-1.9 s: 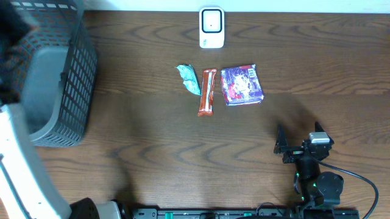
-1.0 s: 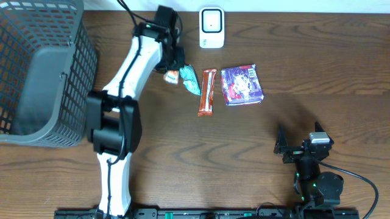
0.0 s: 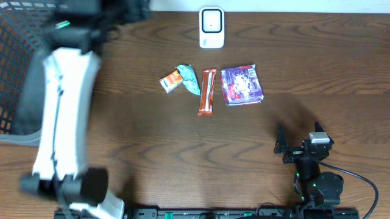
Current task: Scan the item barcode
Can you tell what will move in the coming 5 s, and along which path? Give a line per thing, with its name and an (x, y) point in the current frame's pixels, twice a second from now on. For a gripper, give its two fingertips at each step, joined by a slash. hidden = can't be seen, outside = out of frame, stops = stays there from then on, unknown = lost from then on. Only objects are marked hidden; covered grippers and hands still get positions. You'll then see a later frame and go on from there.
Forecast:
purple and pink pack: (242, 85) (242, 85) (242, 85) (242, 85) (242, 85) (242, 85) (242, 85) (242, 85) (253, 81) (269, 76) (267, 74)
robot's left gripper: outside (93, 55)/(129, 47) (95, 70)/(131, 61) stops
robot's right gripper: (280, 125)/(313, 122) (280, 125)/(313, 122) (281, 124)/(315, 122) (281, 122)/(314, 119) (286, 151)/(315, 122) (277, 94)/(311, 82) (260, 66)/(285, 63) (247, 85)/(262, 85) (253, 89)/(253, 89) (312, 66)/(312, 66) (289, 73)/(291, 73)

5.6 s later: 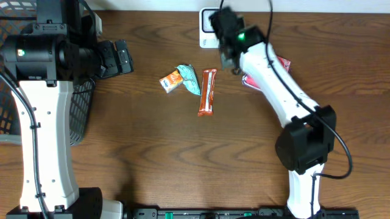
purple and pink pack: (266, 73) (266, 73) (265, 73) (251, 59) (228, 35) (222, 21) (289, 42) (350, 62) stops
robot's right gripper: (236, 51)/(247, 49) (287, 52)/(302, 56) (270, 70)/(282, 78) (266, 78)/(267, 78) (237, 30)/(238, 31) (219, 19)/(220, 19) (299, 30)/(299, 30) (351, 37)/(358, 60) (284, 34)/(295, 51) (207, 75)/(229, 79) (200, 93)/(218, 95)

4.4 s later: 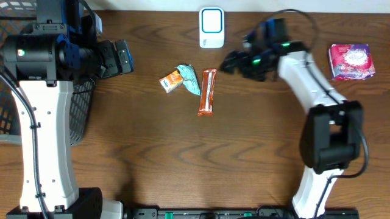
red candy bar: (207, 92) (207, 92) (208, 92) (208, 94) (233, 89) (263, 90) (268, 90) (268, 89) (271, 89) (271, 88) (249, 80)
robot's right gripper: (217, 69)/(238, 75) (199, 91)/(217, 93) (204, 96)/(218, 98) (207, 100)/(208, 100) (238, 93)/(238, 93) (260, 92)/(262, 92) (238, 84)/(255, 81) (255, 88)/(277, 83) (263, 88)/(281, 85) (273, 91)/(273, 91) (241, 68)/(241, 68)

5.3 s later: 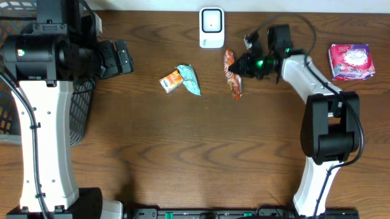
red candy bar: (232, 74) (245, 89) (246, 89) (247, 89) (244, 82) (229, 47) (221, 19) (241, 24) (315, 48) (322, 65) (310, 66)
robot's right gripper: (228, 70)/(228, 70) (249, 80)/(253, 84) (257, 76)/(268, 82) (232, 89)/(249, 86) (246, 88)/(246, 88) (230, 34)/(230, 34) (208, 23)/(208, 23) (250, 23)/(250, 23) (325, 49)/(325, 49) (326, 58)/(356, 59) (308, 53)/(320, 53)

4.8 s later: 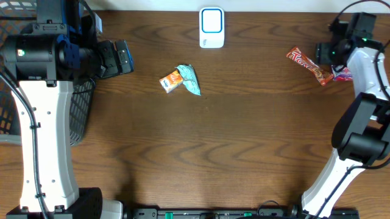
red candy bar: (310, 66) (310, 66) (321, 68) stops
teal packet: (189, 79) (189, 79) (189, 79) (189, 79) (189, 79) (189, 79) (189, 79) hidden hidden (211, 85) (227, 93)
robot's right gripper: (315, 53)/(335, 54) (301, 59)/(307, 60) (320, 60)/(324, 61) (331, 53)/(339, 56) (282, 42)/(296, 47) (205, 60)/(226, 62) (177, 88)/(198, 83) (182, 88)/(198, 84) (194, 88)/(195, 88) (215, 94)/(216, 94) (227, 100)/(228, 100)

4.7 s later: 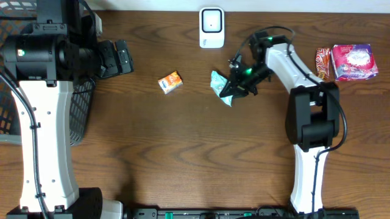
teal packet: (221, 88) (230, 97) (253, 98) (263, 97) (263, 97) (255, 86) (235, 57) (215, 27) (237, 23) (302, 46) (329, 67)
robot's right gripper: (222, 96)/(223, 96) (230, 106)/(231, 107) (261, 100)/(273, 108) (264, 89)/(279, 92) (251, 95)/(266, 93) (262, 97)/(265, 97) (242, 48)/(244, 48) (213, 12)/(215, 13) (227, 23)/(228, 24) (307, 42)/(308, 42) (325, 60)/(351, 61)

